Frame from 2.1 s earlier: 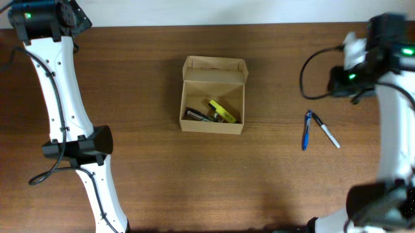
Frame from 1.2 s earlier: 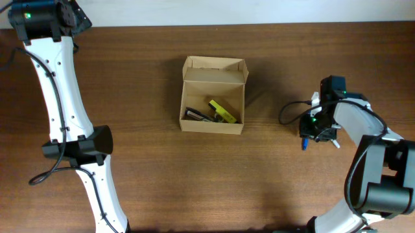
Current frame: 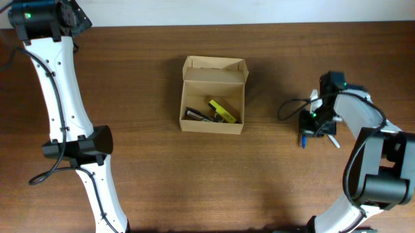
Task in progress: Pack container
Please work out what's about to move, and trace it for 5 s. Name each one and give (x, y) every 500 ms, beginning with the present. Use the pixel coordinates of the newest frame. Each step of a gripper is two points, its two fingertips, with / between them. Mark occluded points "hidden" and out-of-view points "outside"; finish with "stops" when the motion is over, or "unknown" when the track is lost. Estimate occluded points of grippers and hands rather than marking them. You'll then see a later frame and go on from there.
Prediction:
blue pen: (305, 128) (300, 126) (298, 126) (299, 126) (298, 123) (285, 103) (243, 82) (213, 106) hidden (208, 111) (208, 111)
right gripper: (302, 129)/(307, 129) (303, 113)/(312, 113) (302, 105)/(315, 106) (293, 125)/(304, 125) (296, 124)/(301, 124) (284, 105)/(289, 105) (247, 89)/(250, 85) (216, 110)/(217, 106) (216, 111)/(219, 107) (232, 99)/(239, 91) (296, 109)/(306, 103)

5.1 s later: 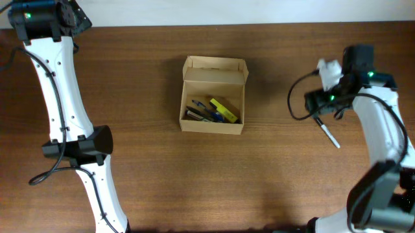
grey marker with black cap: (326, 130) (326, 130) (326, 130) (324, 129) (290, 90) (235, 87) (209, 106) (207, 115) (206, 118) stops
left gripper: outside outside outside outside outside outside outside outside outside (130, 40)/(128, 43) (151, 63)/(149, 66)
right gripper: (309, 111)/(319, 106) (314, 129)/(326, 122) (319, 128)/(327, 124) (320, 125)/(325, 123) (288, 90)/(292, 87) (234, 89)/(237, 85) (209, 103)/(212, 97) (207, 102)/(210, 94) (245, 87)/(247, 81) (309, 63)/(310, 60) (275, 84)/(275, 81)

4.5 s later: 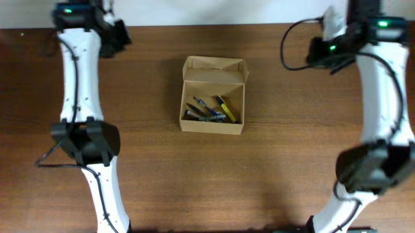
cardboard box with hinged lid: (213, 96) (213, 96) (213, 96) (213, 96) (214, 91) (215, 84) (216, 84) (215, 91) (213, 103) (212, 106) (211, 106)
left gripper: (130, 40)/(128, 43) (151, 63)/(149, 66) (169, 82)/(168, 85) (180, 81)/(179, 84) (188, 68)/(187, 71) (192, 49)/(191, 52) (195, 37)/(194, 39) (194, 38)/(193, 41) (176, 47)/(175, 50) (175, 63)/(173, 66) (180, 81)/(178, 84)
right gripper: (309, 63)/(310, 60) (275, 84)/(275, 81) (255, 90)/(255, 88) (248, 87)/(247, 84) (244, 80)/(244, 78) (248, 71)/(247, 68) (250, 56)/(249, 52) (244, 57)/(243, 54) (237, 76)/(236, 73) (238, 89)/(237, 85) (241, 98)/(239, 95)

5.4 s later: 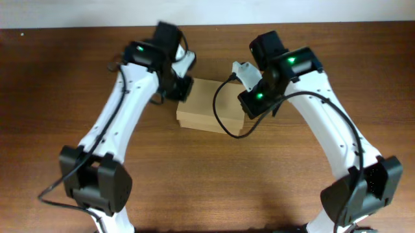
left gripper: (184, 95)/(182, 98) (185, 103)/(183, 106) (172, 82)/(169, 84) (130, 51)/(127, 54) (112, 87)/(111, 91) (114, 155)/(114, 159) (107, 161)/(130, 163) (104, 154)/(142, 154) stops
right gripper: (243, 106)/(241, 103) (238, 111)/(237, 108) (243, 90)/(242, 86) (303, 87)/(302, 82) outside outside (331, 195)/(357, 196) (320, 183)/(360, 184) (335, 158)/(381, 165) (329, 140)/(373, 151) (315, 142)/(354, 152)

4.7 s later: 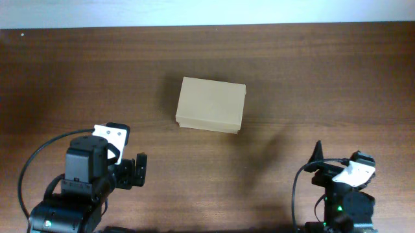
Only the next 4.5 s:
left gripper: (104, 154)/(142, 154) (104, 154)/(142, 154) (103, 154)/(142, 153) (88, 143)/(137, 141) (78, 136)/(126, 131) (88, 138)/(131, 134) (96, 142)/(136, 139) stops
right gripper: (319, 140)/(359, 151) (313, 143)/(351, 153) (308, 145)/(344, 153) stops

